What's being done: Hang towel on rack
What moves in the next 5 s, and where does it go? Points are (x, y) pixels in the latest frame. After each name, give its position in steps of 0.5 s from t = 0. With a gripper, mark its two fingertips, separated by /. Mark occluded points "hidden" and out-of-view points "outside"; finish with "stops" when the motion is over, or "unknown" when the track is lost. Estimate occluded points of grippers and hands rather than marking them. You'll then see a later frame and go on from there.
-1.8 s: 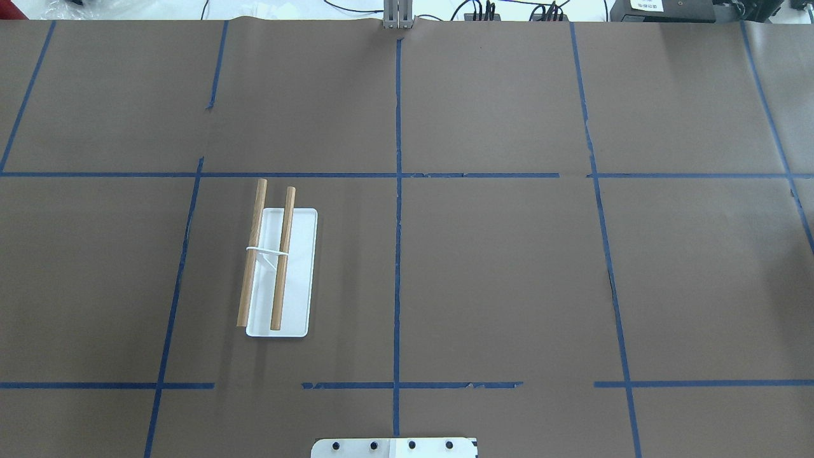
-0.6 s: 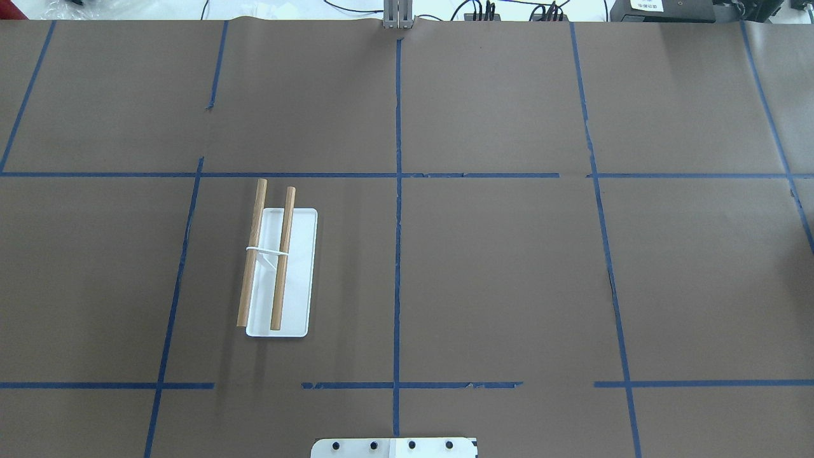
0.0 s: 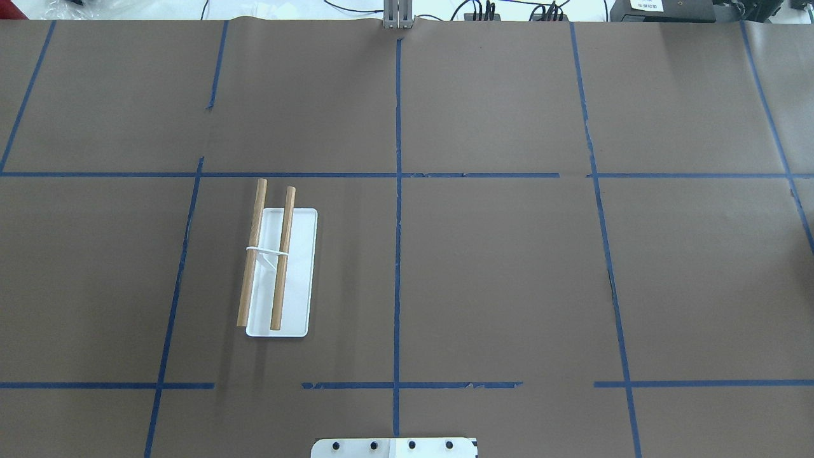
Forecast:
purple towel: hidden hidden (796, 183) (743, 156) (628, 133) (524, 145) (446, 171) (410, 197) (383, 217) stops
robot's left gripper: outside outside outside outside (7, 56)/(56, 67) (159, 99)/(208, 90) (272, 161)/(319, 136) (322, 194)/(366, 162) (337, 193)/(377, 161) (348, 202)/(383, 174) (366, 201)/(378, 192)
robot's right gripper: outside outside outside (779, 151)/(781, 150) (651, 129)/(653, 128) (544, 140)/(546, 138) (460, 171)/(462, 169) (414, 201)/(416, 199) (396, 221)/(398, 219) stops

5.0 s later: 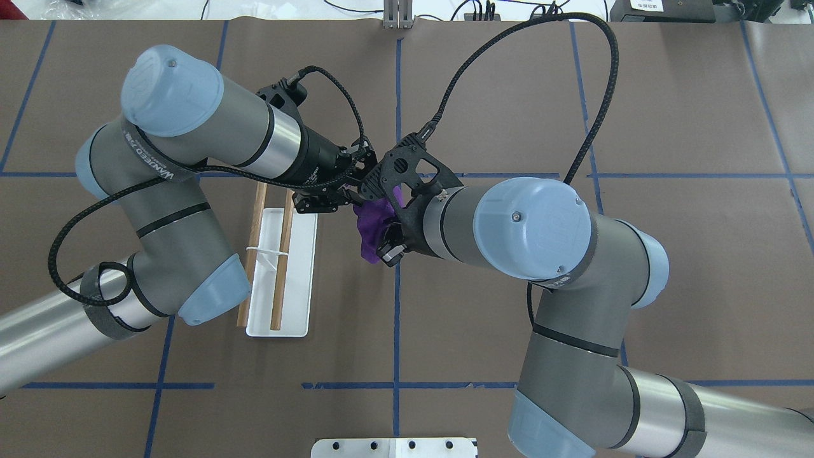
purple towel: (379, 221) (379, 222) (359, 222) (335, 221) (307, 220) (278, 219) (265, 216) stops
robot's left gripper: (363, 202)/(380, 190) (371, 199)/(372, 198) (368, 199)/(370, 198) (342, 204)/(343, 203) (283, 199)/(284, 198) (244, 208)/(245, 208) (226, 210)/(227, 210) (215, 206)/(239, 211) (201, 201)/(242, 210) (194, 198)/(236, 206) (175, 193)/(217, 200)
robot's right gripper: (390, 223)/(392, 220) (391, 223)/(393, 221) (390, 233)/(408, 215) (448, 218)/(491, 185) (524, 183)/(567, 155) (559, 173)/(599, 143) (567, 172)/(606, 141) (567, 172)/(607, 142) (568, 172)/(607, 142) (572, 170)/(611, 140) (631, 153)/(670, 124)

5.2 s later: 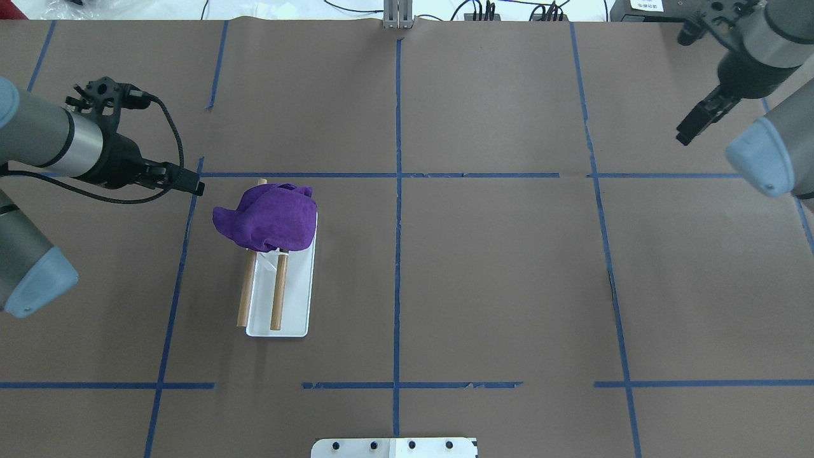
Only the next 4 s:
robot's left gripper: (158, 184)/(201, 191) (65, 145)/(111, 160) outside outside outside outside outside outside outside
robot's right gripper: (680, 142)/(718, 112) outside outside outside outside outside stops

